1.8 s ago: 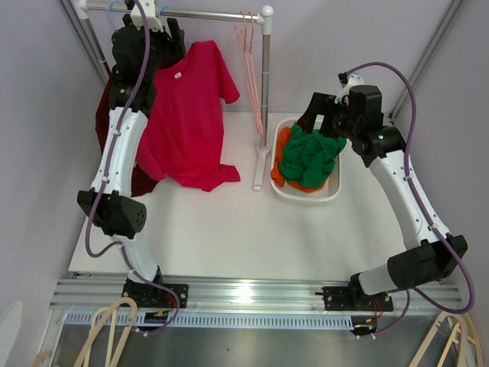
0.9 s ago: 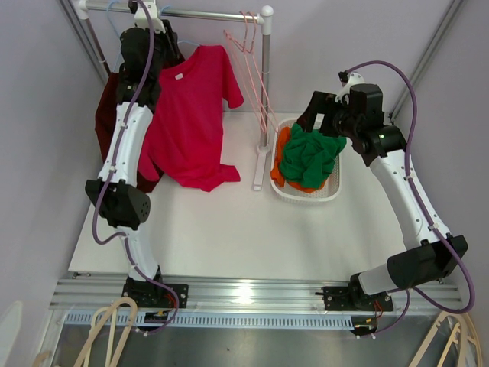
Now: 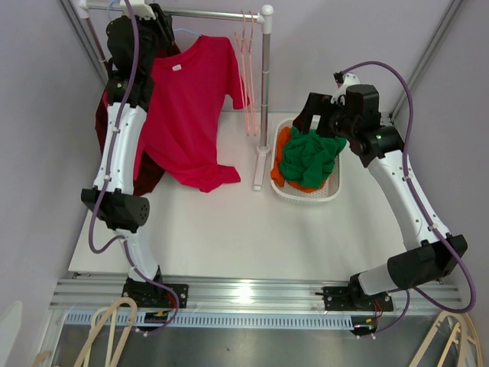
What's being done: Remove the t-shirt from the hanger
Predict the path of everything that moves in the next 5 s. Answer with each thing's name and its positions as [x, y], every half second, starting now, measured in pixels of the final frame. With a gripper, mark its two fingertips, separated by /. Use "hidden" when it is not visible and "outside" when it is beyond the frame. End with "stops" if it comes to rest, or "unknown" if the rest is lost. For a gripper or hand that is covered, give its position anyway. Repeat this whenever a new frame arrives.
bright pink t-shirt: [182, 113] [187, 116] [191, 118] [182, 117] [182, 117] [184, 117] [186, 117] [194, 112] [194, 113] [191, 126] [194, 161]
blue wire hanger: [165, 47] [173, 52] [178, 55] [173, 55] [173, 55] [174, 55] [176, 55] [180, 51] [176, 46] [162, 55] [160, 100]
robot's left gripper: [159, 17]/[170, 17] [165, 31]/[175, 30] [166, 25]/[193, 28] [130, 14]/[157, 20] [149, 32]/[170, 40] [164, 37]/[179, 43] [175, 41]/[177, 42] [193, 40]/[193, 40] [163, 19]/[163, 19] [153, 30]/[153, 30] [144, 77]/[144, 77]
robot's right gripper: [294, 122]/[320, 125] [293, 123]/[318, 125] [289, 124]/[314, 126] [281, 123]/[306, 123] [273, 124]/[298, 124] [272, 125]/[297, 124] [272, 125]/[297, 124] [272, 127]/[297, 126] [273, 134]/[297, 134] [248, 165]/[269, 147] [205, 218]/[221, 188]

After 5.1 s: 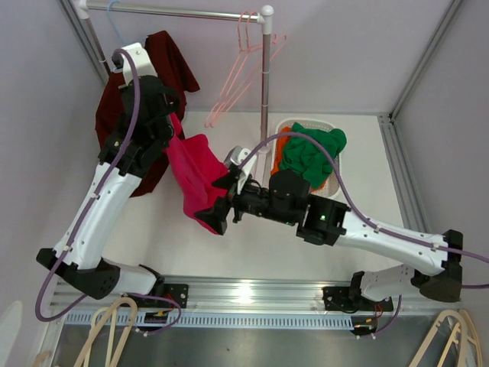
bright pink t-shirt: [196, 173] [196, 167] [200, 170] [208, 179] [214, 187] [217, 193] [223, 203] [233, 219] [243, 235] [296, 173] [323, 130]
blue wire hanger: [160, 115] [157, 108] [164, 108] [178, 116] [174, 152] [134, 180] [123, 169] [145, 136] [167, 103] [182, 77] [197, 61]
robot's left gripper: [148, 88]/[148, 88] [136, 90]/[136, 90] [158, 82]/[158, 82] [171, 73]/[171, 73] [168, 119]/[168, 119] [126, 160]/[126, 160] [112, 128]/[112, 128] [110, 82]/[110, 82] [159, 72]/[159, 72] [179, 47]/[179, 47] [198, 33]/[198, 33]
robot's right gripper: [194, 213]/[211, 184] [179, 200]/[183, 195] [201, 218]/[201, 218] [228, 240]/[228, 240] [229, 194]/[229, 194] [224, 201]/[225, 201] [205, 214]/[227, 203] [216, 205]/[216, 205] [234, 228]/[234, 228] [316, 152]/[317, 152] [345, 94]/[346, 95]

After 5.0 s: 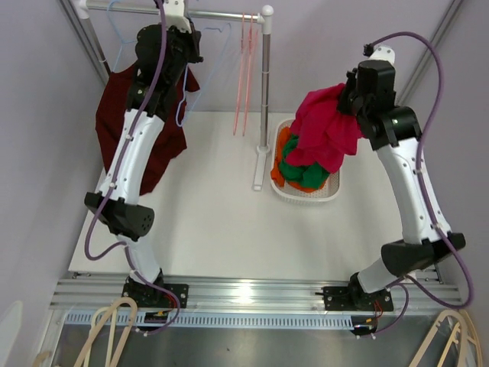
bright pink t-shirt: [324, 128] [312, 151] stops
blue wire hanger: [199, 60] [218, 60] [231, 69] [229, 69] [230, 71] [236, 71] stops
robot's left gripper: [200, 33]/[200, 33] [228, 34]/[228, 34] [237, 45]/[237, 45] [231, 43]/[238, 45] [215, 32]/[241, 38] [174, 38]/[207, 43] [119, 47]/[153, 48] [109, 46]/[139, 46] [106, 38]/[132, 38] [121, 42]/[128, 42] [130, 35]/[130, 35]
robot's right gripper: [344, 97]/[345, 97] [306, 148]/[307, 148] [302, 152]/[302, 152] [296, 139]/[311, 142] [298, 119]/[316, 122] [300, 130]/[318, 133] [299, 126]/[317, 129] [297, 128]/[316, 131] [297, 125]/[316, 127] [295, 125]/[314, 127] [292, 127]/[312, 128]

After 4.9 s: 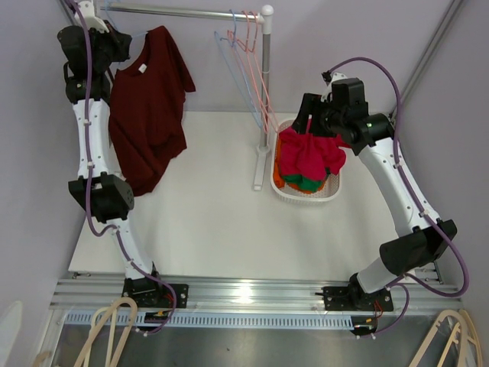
maroon t-shirt: [149, 111] [153, 107] [157, 103] [169, 171] [176, 188] [174, 191] [189, 208] [194, 212] [195, 202] [194, 204] [194, 206]
blue wire hanger: [131, 49] [138, 46] [138, 40] hidden hidden hidden [182, 121] [186, 115] [174, 129] [119, 156] [111, 164]
robot's left gripper: [129, 38]/[129, 38] [137, 29]/[137, 29] [130, 22]/[130, 22] [141, 77]/[141, 77] [146, 88]/[146, 88] [148, 90]/[148, 90] [161, 93]/[161, 93] [166, 78]/[166, 78] [171, 96]/[171, 96] [96, 121]/[96, 121] [101, 127]/[101, 127]
robot's right gripper: [293, 126]/[312, 128] [290, 130]/[309, 131] [286, 138]/[305, 138] [236, 184]/[250, 170] [202, 197]/[215, 179] [188, 198]/[188, 198] [222, 227]/[222, 227] [240, 253]/[240, 253] [236, 216]/[236, 216] [205, 183]/[205, 183] [198, 213]/[219, 199]

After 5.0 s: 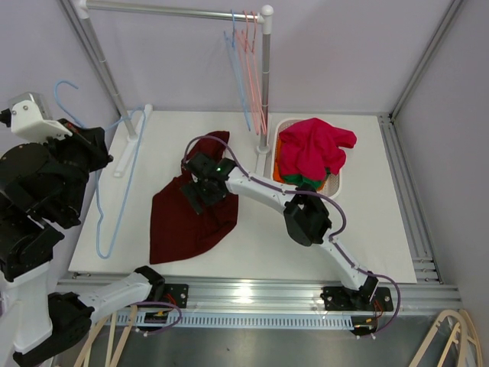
bright pink t-shirt: [312, 150] [312, 150] [312, 150] [312, 150] [312, 151] [313, 156] [315, 160] [321, 159] stops
maroon t-shirt: [194, 206] [190, 208] [220, 239] [290, 192] [307, 146] [299, 153] [299, 157] [306, 155] stops
blue wire hanger: [112, 164] [122, 157] [134, 142] [136, 105] [146, 78] [166, 71] [178, 60] [196, 58] [205, 59] [215, 63] [215, 64]
robot's left gripper: [101, 127]/[101, 127] [111, 122]/[111, 122] [124, 110]/[124, 110] [129, 74]/[129, 74] [137, 49]/[137, 49] [163, 42]/[163, 42] [178, 28]/[178, 28] [202, 33]/[202, 33] [212, 39]/[212, 39] [210, 50]/[218, 50] [205, 49]/[216, 50]
robot's right gripper: [199, 213]/[219, 200] [208, 220]/[209, 219] [242, 248]/[242, 248] [315, 142]/[315, 142] [326, 73]/[327, 74] [302, 147]/[303, 147] [287, 157]/[301, 162] [299, 153]/[319, 157] [308, 144]/[330, 148] [316, 133]/[340, 138] [316, 132]/[340, 137]

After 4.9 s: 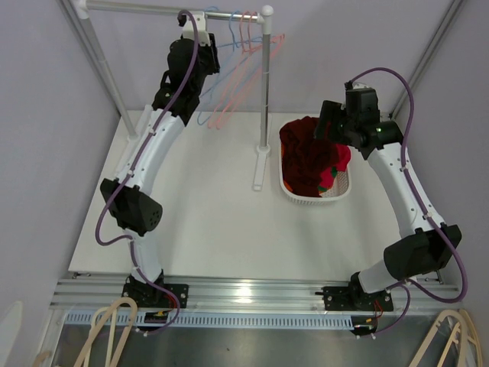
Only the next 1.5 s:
robot's left gripper: [206, 50]/[216, 50] [186, 42]/[203, 42] [149, 73]/[183, 70] [138, 153]/[167, 153]
robot's right gripper: [316, 132]/[340, 137] [316, 133]/[339, 138] [313, 122]/[341, 126] [316, 148]/[343, 152]

